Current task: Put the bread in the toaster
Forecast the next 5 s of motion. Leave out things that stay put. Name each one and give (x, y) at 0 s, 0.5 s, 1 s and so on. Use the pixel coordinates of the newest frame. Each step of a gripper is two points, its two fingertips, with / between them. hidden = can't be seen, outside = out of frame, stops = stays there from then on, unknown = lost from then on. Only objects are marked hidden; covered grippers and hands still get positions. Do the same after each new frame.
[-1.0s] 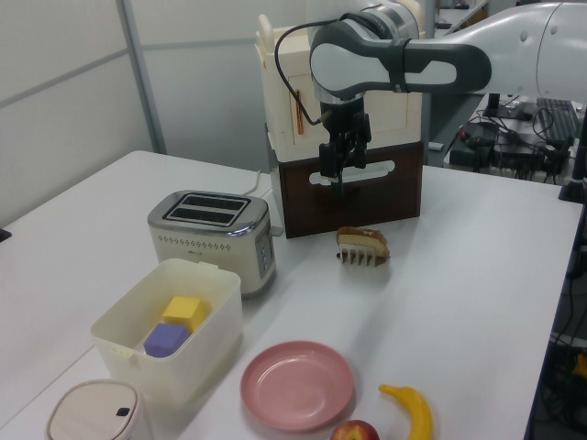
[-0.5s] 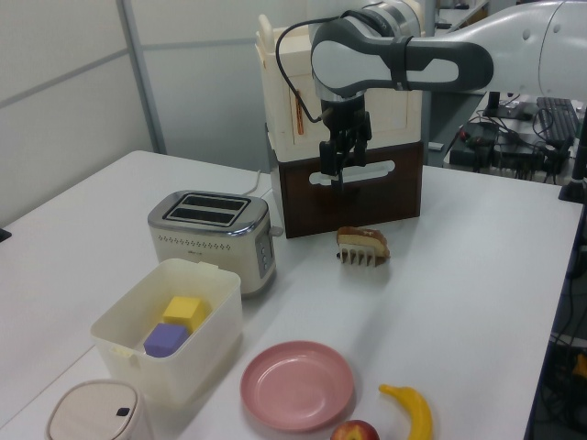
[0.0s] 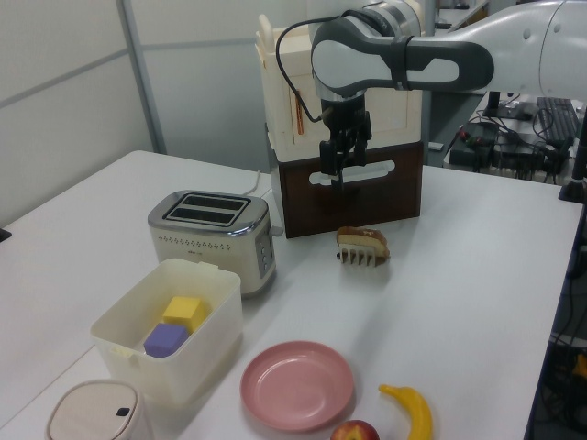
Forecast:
slice of bread: (362, 246) (362, 246) (362, 246) (362, 246) (362, 246) (362, 245) (360, 235) (353, 214) (334, 196) (279, 174) (241, 166)
gripper: (360, 166)/(339, 189) (360, 168)/(339, 190) (360, 171)/(339, 193) (369, 189)/(352, 214) (373, 203)/(360, 230) (368, 216)/(358, 241) (364, 232)/(363, 236) (360, 209)/(358, 213) (346, 180)/(345, 183) (297, 164)/(295, 167) (248, 147)/(246, 149)

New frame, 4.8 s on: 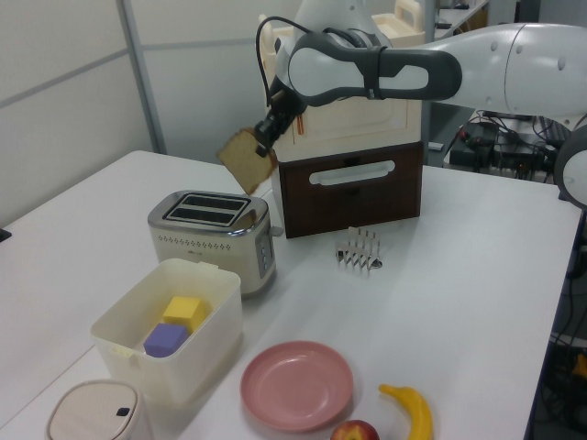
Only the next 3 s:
slice of bread: (248, 160) (232, 174) (226, 184) (217, 199) (213, 204) stops
gripper: (264, 153)/(262, 155) (242, 163)/(239, 164) (243, 179)/(240, 181) (252, 171)/(235, 183) (272, 172)/(250, 190) (316, 180)/(298, 201) (332, 169)/(313, 189)

